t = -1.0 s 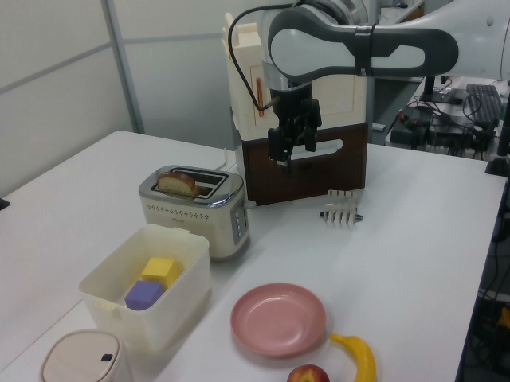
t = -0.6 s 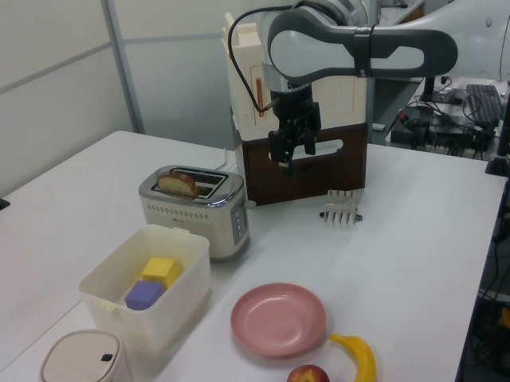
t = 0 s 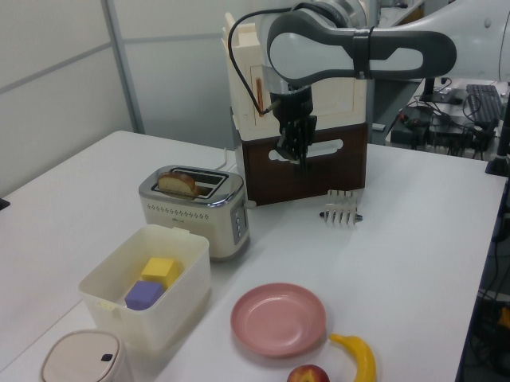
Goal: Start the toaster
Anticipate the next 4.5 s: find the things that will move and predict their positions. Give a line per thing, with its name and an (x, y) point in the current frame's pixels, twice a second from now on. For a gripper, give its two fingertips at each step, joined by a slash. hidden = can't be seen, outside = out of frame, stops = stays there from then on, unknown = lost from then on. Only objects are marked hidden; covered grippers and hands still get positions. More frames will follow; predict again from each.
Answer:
toaster lever: (250, 205) (250, 205) (250, 205) (250, 206) (251, 218) (251, 220) (250, 210) stops
slice of bread: (178, 189) (178, 189) (178, 189) (178, 189) (181, 201) (181, 202) (179, 193) stops
gripper: (302, 169)/(299, 172) (284, 173)/(284, 173) (264, 185)/(263, 185) (248, 206)/(248, 207) (249, 221)/(249, 222) (249, 224)/(249, 224) (251, 206)/(251, 206) (264, 195)/(264, 195) (274, 190)/(273, 190) (294, 168)/(289, 174)

